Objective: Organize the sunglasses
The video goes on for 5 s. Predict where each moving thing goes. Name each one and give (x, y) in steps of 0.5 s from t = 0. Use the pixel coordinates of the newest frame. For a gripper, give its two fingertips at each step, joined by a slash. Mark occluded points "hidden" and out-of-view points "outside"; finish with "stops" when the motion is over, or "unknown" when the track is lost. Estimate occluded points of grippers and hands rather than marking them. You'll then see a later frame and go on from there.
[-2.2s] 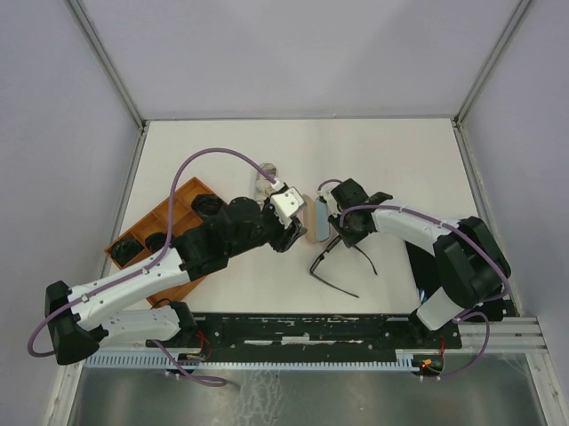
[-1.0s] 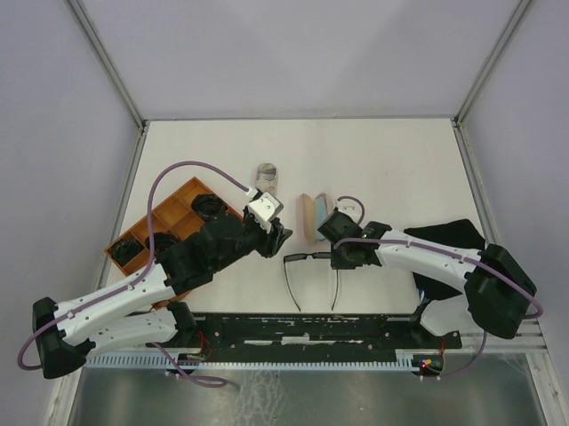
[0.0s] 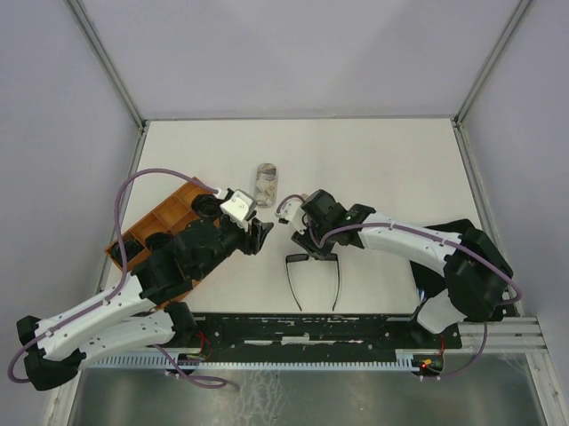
black sunglasses: (313, 273) (313, 273) (311, 273) (307, 273) (308, 273) (312, 271) (316, 270) (316, 270) (317, 270) (318, 248) (321, 234)
robot's left gripper: (257, 211)/(273, 222) (239, 208)/(256, 217) (238, 207)/(256, 216) (239, 207)/(257, 216) (242, 207)/(260, 216) (248, 206)/(266, 216) (248, 206)/(266, 215) (249, 207)/(266, 216) (250, 208)/(268, 216) (263, 212)/(284, 217) (272, 197)/(294, 200)
robot's right gripper: (310, 254)/(315, 246) (309, 253)/(312, 246) (309, 257)/(310, 252) (308, 255)/(308, 255) (321, 257)/(321, 257) (331, 261)/(331, 261) (330, 259)/(333, 258) (329, 262)/(332, 261) (332, 261)/(332, 261) (332, 245)/(332, 245) (338, 223)/(338, 223)

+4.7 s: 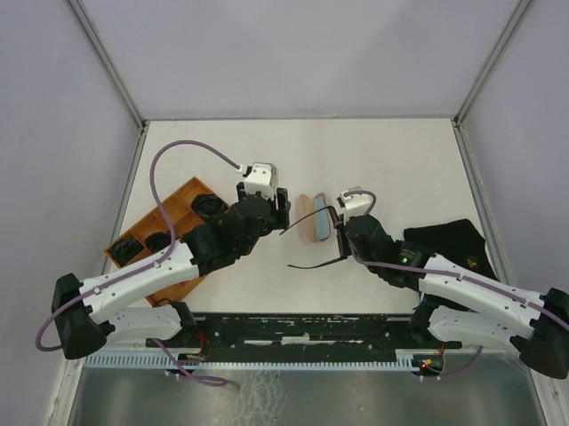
black sunglasses: (321, 236) (321, 232) (321, 228) (322, 223) (323, 219) (323, 215) (321, 213) (322, 210) (331, 187) (332, 182) (330, 191)
robot's left gripper: (266, 199)/(289, 203) (283, 195)/(304, 199) (294, 198)/(312, 202) (293, 194)/(311, 199) (290, 195)/(308, 199) (299, 204)/(312, 208) (307, 210)/(319, 214) (304, 205)/(317, 209) (289, 213)/(302, 218) (283, 216)/(297, 221) (294, 203)/(308, 207)
robot's right gripper: (339, 231)/(339, 231) (338, 219)/(338, 219) (337, 222)/(337, 222) (340, 217)/(340, 217) (340, 213)/(340, 213) (338, 209)/(338, 209) (328, 206)/(328, 206) (331, 207)/(331, 207) (349, 179)/(349, 179) (344, 180)/(344, 180) (339, 189)/(339, 189)

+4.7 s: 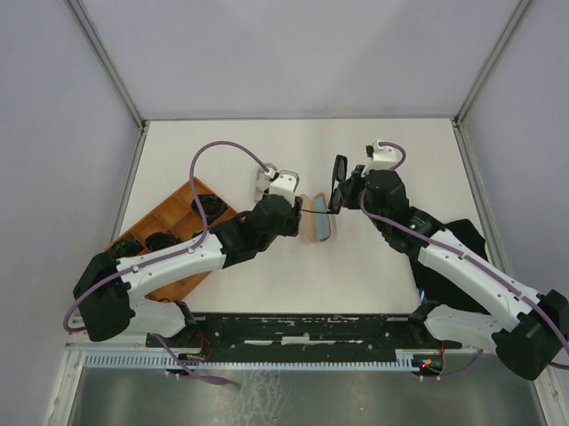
black sunglasses: (331, 186) (330, 193) (331, 199) (339, 203) (352, 212) (354, 214) (357, 216) (358, 218) (357, 219) (357, 220) (352, 225)
pink glasses case: (317, 217) (317, 217) (317, 217) (317, 217) (316, 217) (312, 217) (308, 217) (300, 221) (286, 233) (287, 236) (294, 238)
robot's left gripper: (286, 211)/(300, 215) (299, 199)/(314, 203) (307, 198)/(321, 203) (281, 197)/(298, 199) (290, 209)/(306, 208) (299, 220)/(308, 219) (299, 219)/(304, 218) (281, 214)/(285, 215) (271, 228)/(276, 228) (272, 231)/(287, 233) (285, 230)/(297, 233)
robot's right gripper: (341, 184)/(341, 184) (336, 196)/(336, 196) (331, 199)/(331, 199) (347, 201)/(347, 201) (357, 212)/(357, 212) (361, 213)/(361, 213) (362, 215)/(362, 215) (362, 217)/(362, 217) (362, 219)/(362, 219) (362, 219)/(362, 219) (355, 224)/(355, 224)

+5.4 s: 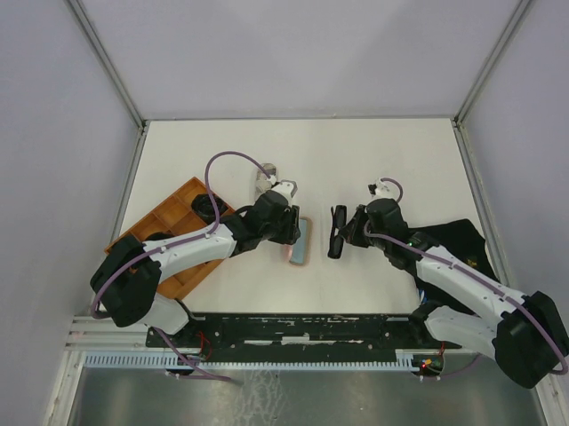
black sunglasses: (337, 232) (320, 231) (306, 231) (303, 235) (301, 237) stops
robot's right gripper: (341, 232)/(341, 232) (320, 231)/(320, 231) (309, 232)/(309, 232) (306, 236)/(306, 236) (303, 237)/(303, 237) (301, 237)/(301, 237) (301, 238)/(302, 239) (303, 236)/(309, 239) (309, 236)/(316, 239) (316, 236)/(319, 237) (314, 238)/(315, 239)

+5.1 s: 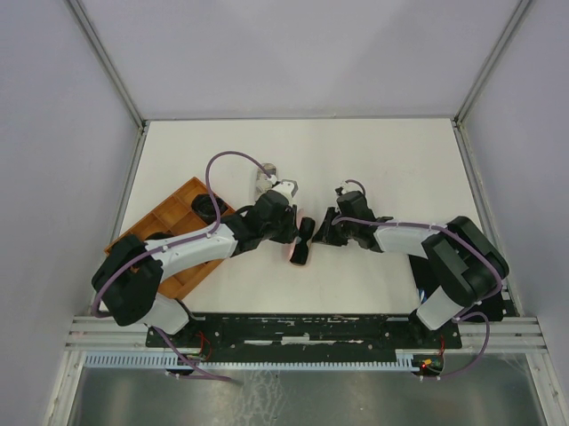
pink glasses case: (301, 239) (302, 238) (300, 237) (299, 237) (300, 237) (302, 237) (311, 241) (317, 242) (318, 240) (322, 241) (329, 243)
robot's left gripper: (292, 231)/(297, 233) (295, 232)/(299, 233) (296, 231)/(301, 232) (299, 230)/(303, 231) (299, 236)/(303, 237) (299, 235)/(304, 236) (296, 235)/(302, 237) (293, 235)/(304, 238) (296, 239)/(307, 241) (305, 239)/(315, 242) (312, 236)/(321, 239)
robot's right gripper: (314, 240)/(315, 240) (313, 240)/(314, 240) (312, 236)/(312, 236) (310, 234)/(310, 234) (308, 233)/(308, 233) (317, 232)/(321, 233) (323, 231)/(327, 232) (325, 228)/(325, 228) (337, 231)/(337, 231) (328, 247)/(328, 247) (336, 243)/(337, 243)

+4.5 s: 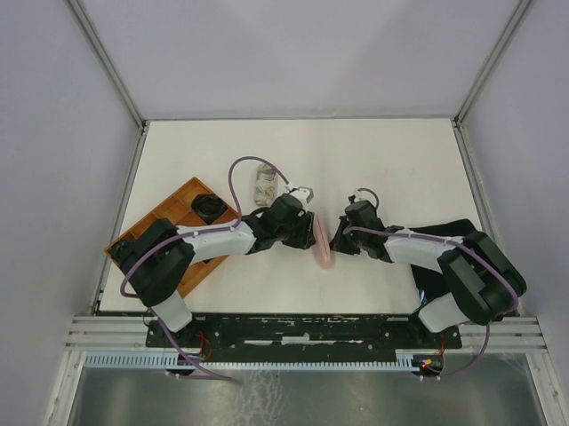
pink glasses case: (322, 241) (329, 243) (332, 244) (334, 245) (336, 247) (337, 248) (333, 242) (317, 214) (302, 187) (297, 186) (297, 186)
robot's left gripper: (305, 239)/(314, 242) (312, 236)/(321, 239) (310, 227)/(320, 230) (268, 206)/(286, 209) (257, 215)/(276, 218) (255, 218)/(274, 221) (255, 219)/(273, 222) (244, 219)/(264, 220) (235, 224)/(254, 224) (232, 226)/(252, 226) (231, 227)/(253, 227)
robot's right gripper: (329, 247)/(329, 247) (335, 243)/(336, 243) (347, 233)/(367, 236) (321, 232)/(347, 236) (322, 241)/(346, 246) (322, 245)/(345, 248) (327, 252)/(346, 252) (301, 210)/(320, 209) (292, 187)/(310, 187) (289, 189)/(307, 189) (284, 190)/(308, 190)

